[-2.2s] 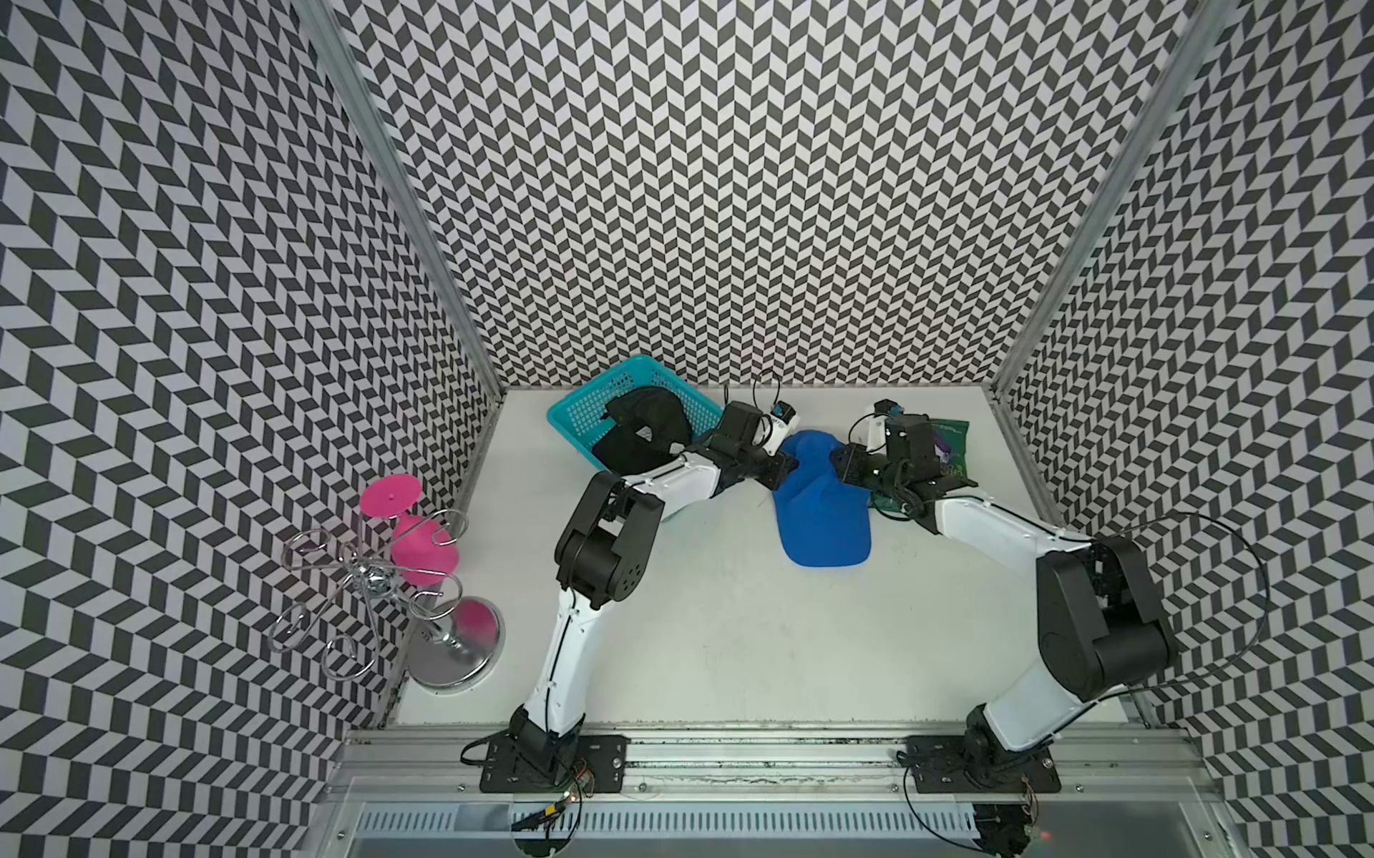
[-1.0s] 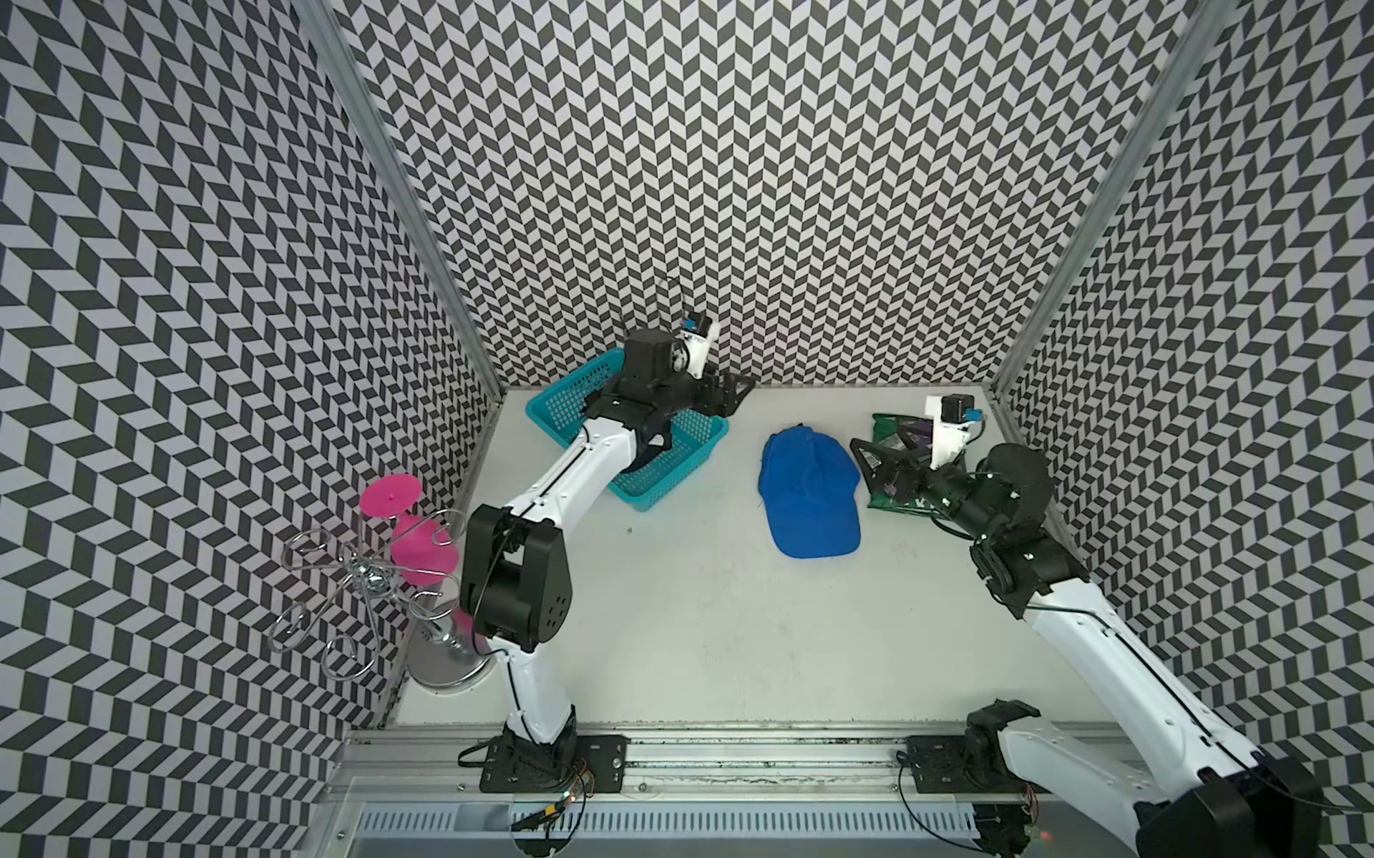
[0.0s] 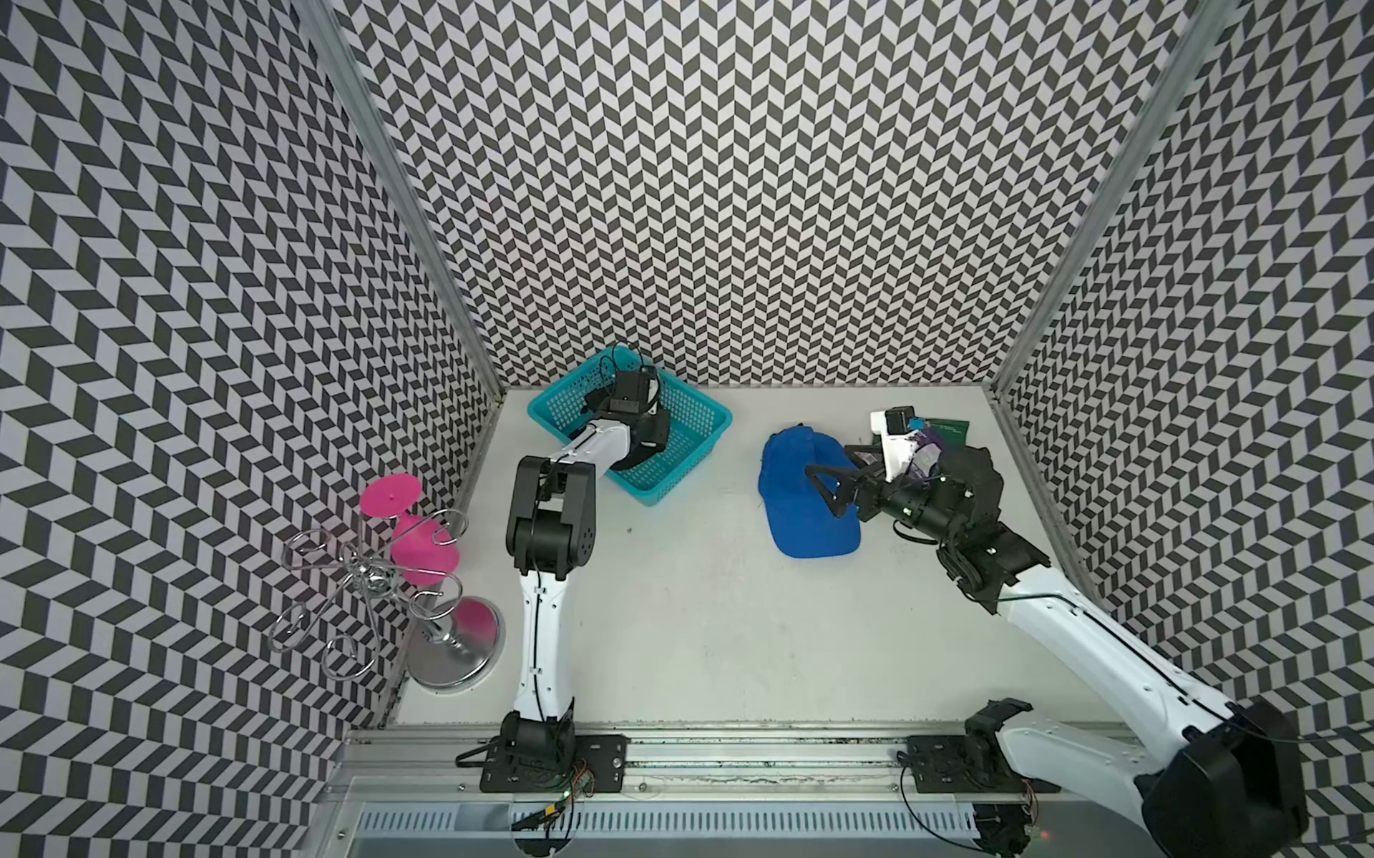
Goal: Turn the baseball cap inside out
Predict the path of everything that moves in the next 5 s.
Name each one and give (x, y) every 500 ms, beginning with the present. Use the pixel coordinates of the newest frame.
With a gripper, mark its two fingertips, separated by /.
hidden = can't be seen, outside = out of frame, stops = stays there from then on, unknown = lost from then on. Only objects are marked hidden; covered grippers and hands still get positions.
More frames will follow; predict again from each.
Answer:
black baseball cap: (631, 429) (674, 372) (769, 465) (790, 515) (788, 513) (787, 507) (770, 490) (712, 410) (726, 410) (752, 448) (767, 489)
robot's left gripper: (654, 421)/(656, 421) (648, 347)/(650, 348) (754, 447)/(754, 449) (789, 487)/(789, 489) (702, 439)/(721, 459) (725, 512)/(734, 500) (735, 496)/(735, 495) (670, 432)/(671, 433) (686, 441)/(688, 443) (692, 461)/(712, 478) (686, 457)/(718, 491)
robot's right gripper: (806, 469)/(842, 450) (814, 462)/(851, 425) (805, 513)/(824, 435) (789, 522)/(796, 480) (793, 493)/(795, 487) (792, 496)/(794, 490) (787, 525)/(803, 472) (826, 487)/(860, 443) (770, 437)/(798, 402) (776, 418)/(781, 414) (808, 468)/(810, 462)

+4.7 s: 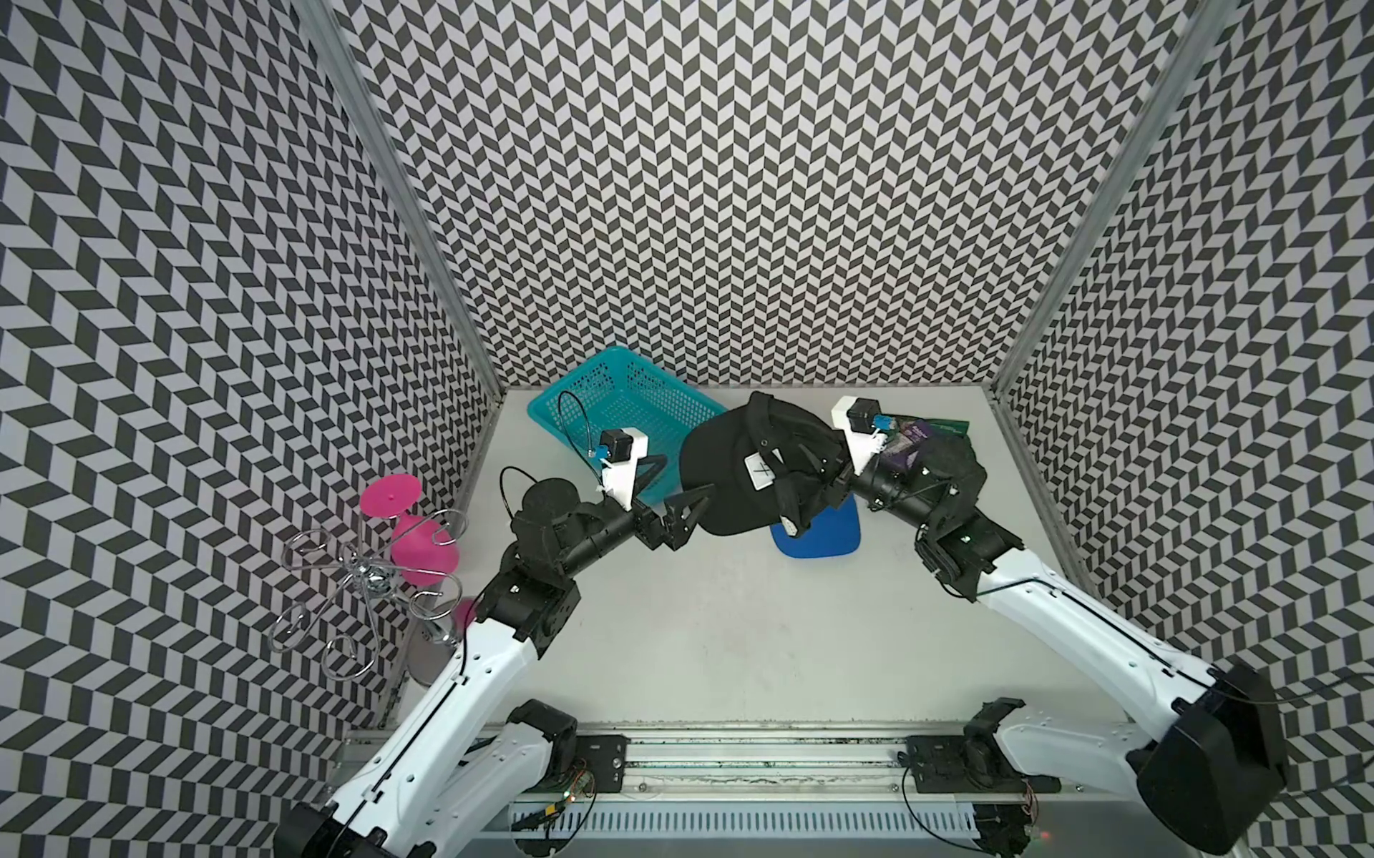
black baseball cap: (762, 465) (771, 505) (772, 516) (751, 446) (763, 446) (778, 455) (776, 455) (763, 456) (757, 462) (761, 499) (778, 512)
robot's left gripper: (666, 459)/(710, 488) (710, 467)/(730, 499) (750, 502)/(751, 505) (716, 443)/(717, 443) (724, 441)/(726, 441) (740, 455)/(742, 455) (752, 459)/(755, 460) (739, 461)/(742, 462) (727, 482)/(730, 483) (725, 484)/(729, 487) (732, 476)/(761, 500)
robot's right gripper: (792, 436)/(796, 431) (804, 488)/(804, 481) (804, 487)/(805, 475) (797, 482)/(846, 426) (751, 471)/(807, 427) (772, 436)/(835, 407) (768, 427)/(833, 396) (763, 430)/(802, 403) (757, 445)/(760, 440) (757, 515)/(757, 511) (765, 539)/(764, 535)

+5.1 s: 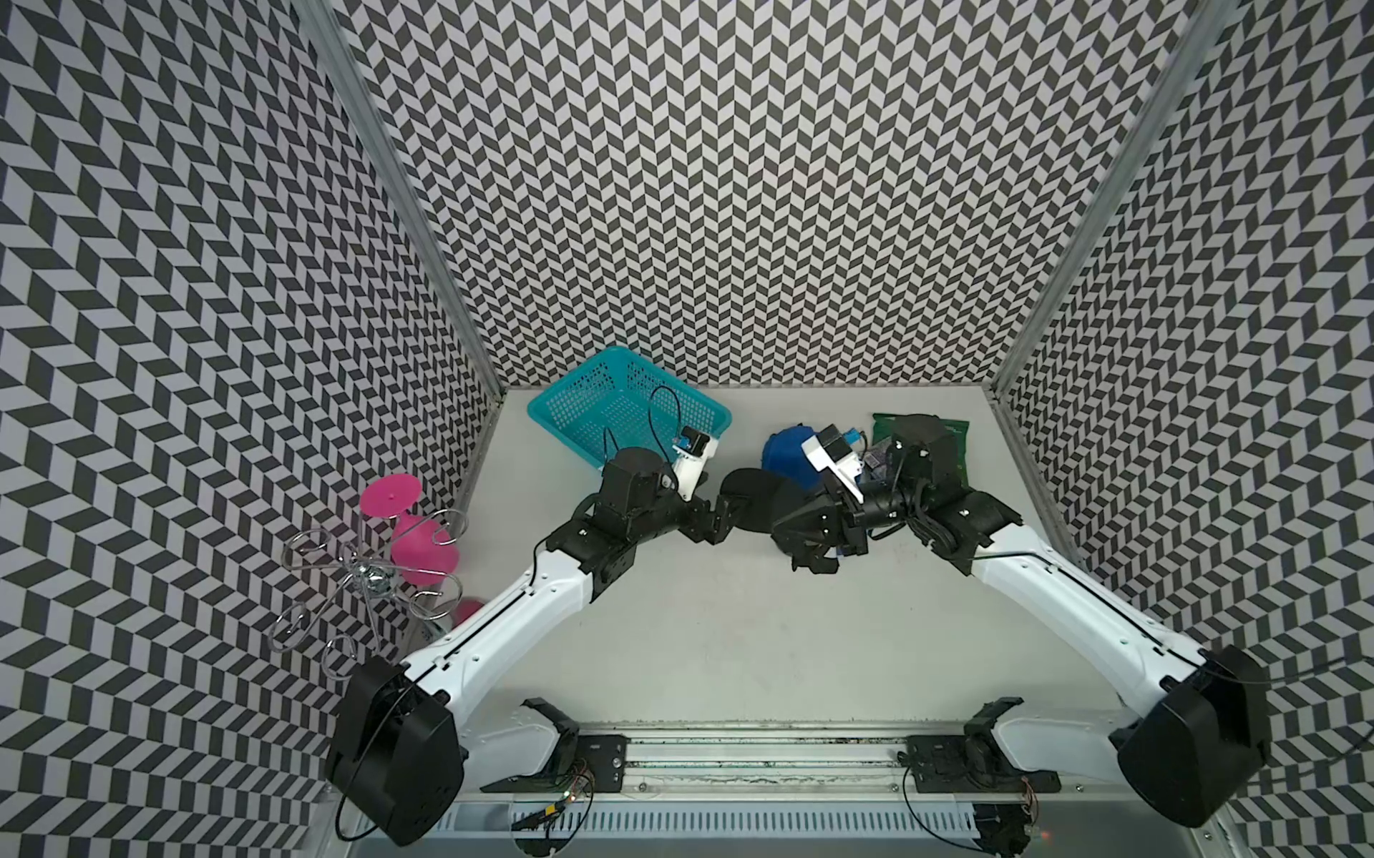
black baseball cap: (781, 513) (784, 489) (796, 475) (804, 477) (811, 483) (773, 515) (769, 491) (763, 490) (758, 489) (804, 502) (796, 497)
robot's left gripper: (707, 476)/(748, 502) (688, 463)/(729, 496) (759, 455)/(795, 503) (769, 428)/(806, 471) (785, 463)/(787, 465) (757, 485)/(759, 486) (750, 467)/(751, 467) (748, 465)/(750, 465) (721, 463)/(723, 463) (751, 479)/(754, 482) (693, 461)/(721, 476)
robot's right gripper: (774, 527)/(773, 524) (781, 497)/(780, 494) (785, 490)/(783, 487) (788, 493)/(786, 490) (801, 475)/(800, 472) (829, 464)/(848, 423) (779, 524)/(827, 469) (792, 468)/(834, 443) (800, 455)/(804, 451) (792, 504)/(792, 501) (802, 499)/(801, 495)

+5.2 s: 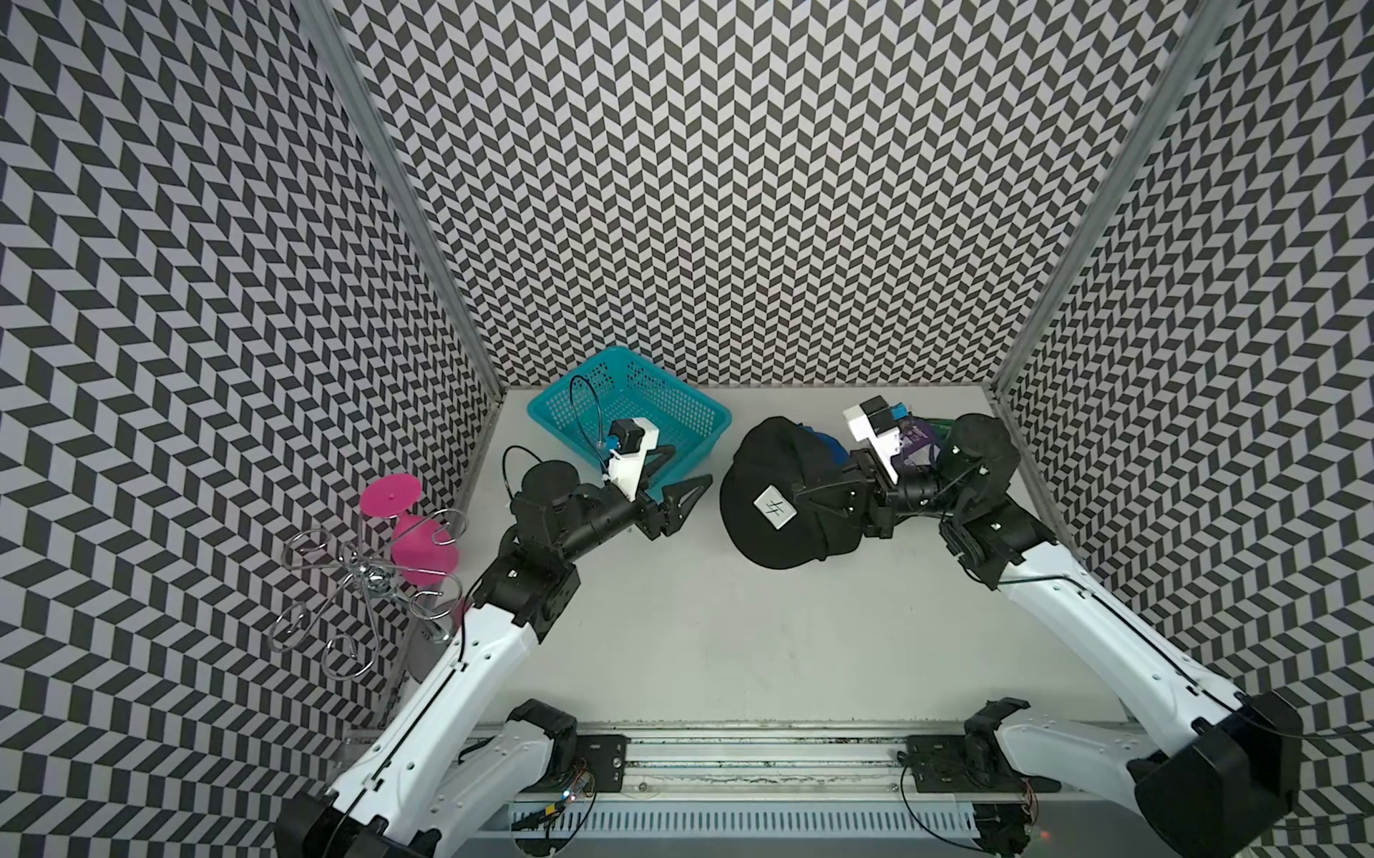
black baseball cap: (788, 493) (786, 504) (786, 517) (795, 503) (794, 487) (797, 497) (798, 500) (801, 489) (800, 498) (781, 531) (769, 525)
robot's left gripper: (676, 450)/(709, 479) (726, 434)/(757, 494) (772, 464)/(783, 508) (772, 476)/(773, 479) (756, 468)/(758, 471) (741, 484)/(742, 486) (753, 468)/(755, 470) (755, 460)/(757, 462) (757, 463)/(758, 465) (767, 506)/(768, 508) (758, 496)/(759, 498)
robot's right gripper: (796, 497)/(794, 493) (796, 502)/(794, 497) (797, 501)/(795, 497) (808, 489)/(799, 465) (819, 457)/(816, 452) (831, 431)/(831, 430) (882, 422)/(892, 425) (881, 460)/(884, 444) (858, 452)/(858, 452) (868, 466)/(874, 468) (844, 489)/(866, 444)

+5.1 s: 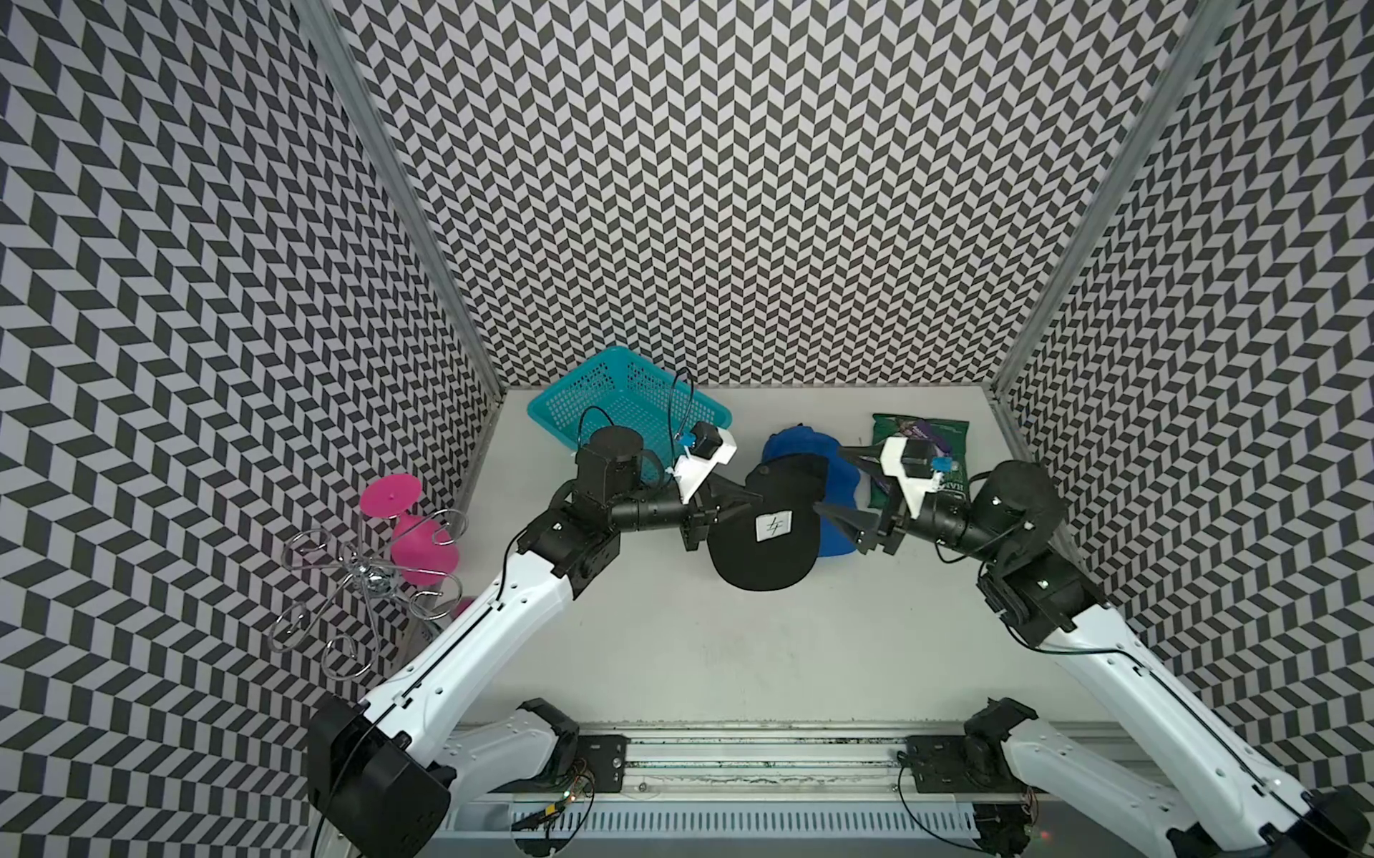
black baseball cap: (766, 523) (756, 528) (745, 498) (751, 470) (738, 462) (726, 470) (740, 489) (748, 499) (745, 498) (743, 498) (719, 541)
robot's left gripper: (758, 497)/(759, 499) (759, 497)/(760, 499) (759, 496)/(763, 504) (665, 459)/(708, 477) (695, 475)/(715, 483) (700, 467)/(701, 468) (699, 480)/(700, 481) (699, 479)/(700, 480) (697, 474)/(698, 474) (697, 487)/(698, 487) (670, 546)/(689, 537)
robot's right gripper: (817, 502)/(839, 451) (760, 525)/(771, 488) (761, 507)/(763, 502) (783, 474)/(786, 472) (776, 449)/(778, 447) (766, 486)/(766, 484) (820, 464)/(829, 447) (809, 475)/(821, 468) (808, 482)/(814, 477) (805, 479)/(806, 477) (750, 516)/(754, 511)

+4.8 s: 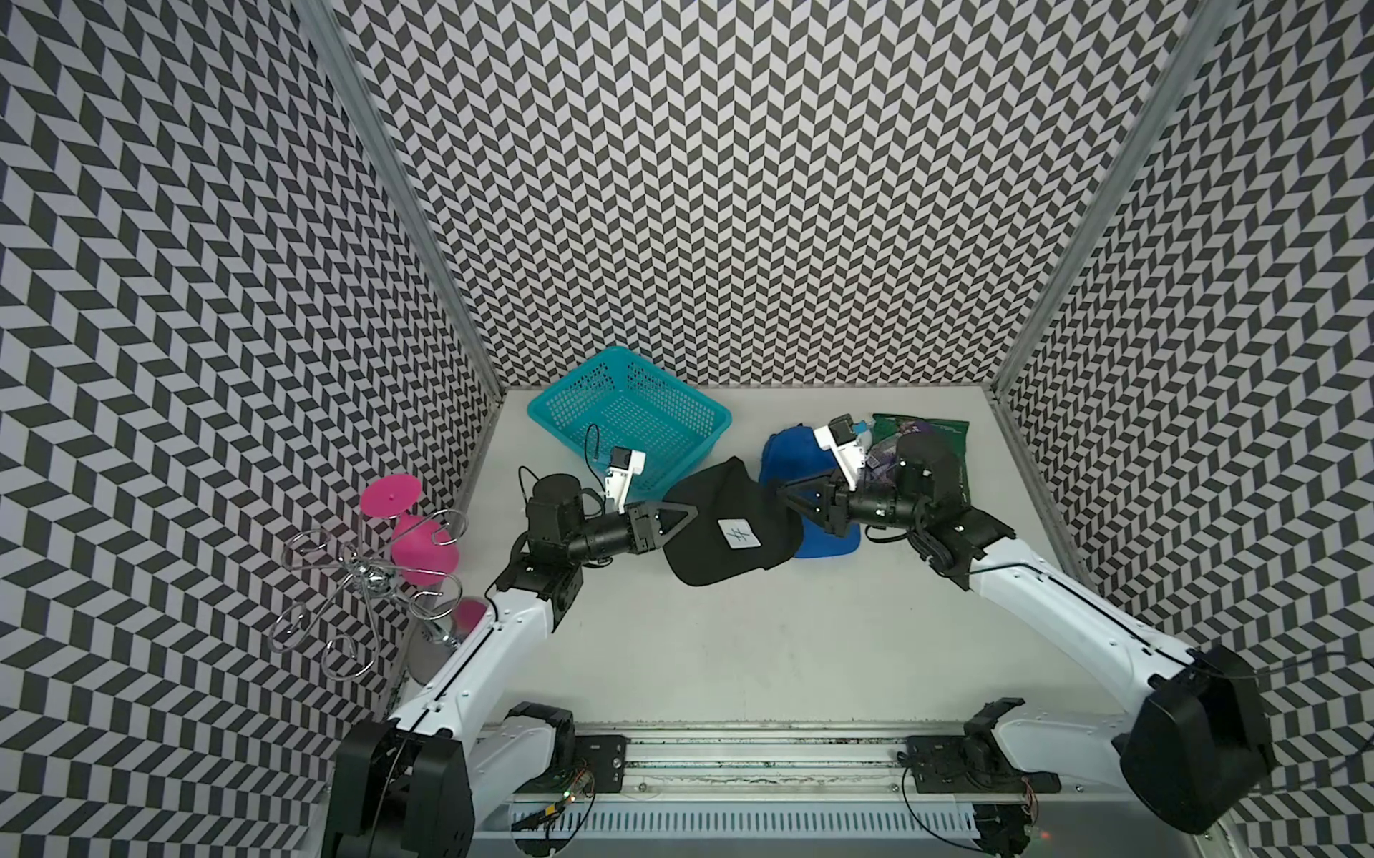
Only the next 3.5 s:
black baseball cap: (730, 523) (702, 568) (724, 579) stops
robot's left gripper: (692, 513)/(696, 513) (622, 589)/(665, 567) (595, 554)/(643, 536) (601, 538)/(649, 527) (588, 511)/(638, 505) (528, 521)/(581, 504) (541, 496)/(595, 487) (540, 496)/(595, 488)
robot's right gripper: (777, 494)/(779, 491) (719, 522)/(722, 516) (711, 530)/(712, 522) (707, 526)/(711, 495) (781, 472)/(826, 433) (929, 495)/(987, 508) (919, 491)/(977, 499) (904, 483)/(959, 485)

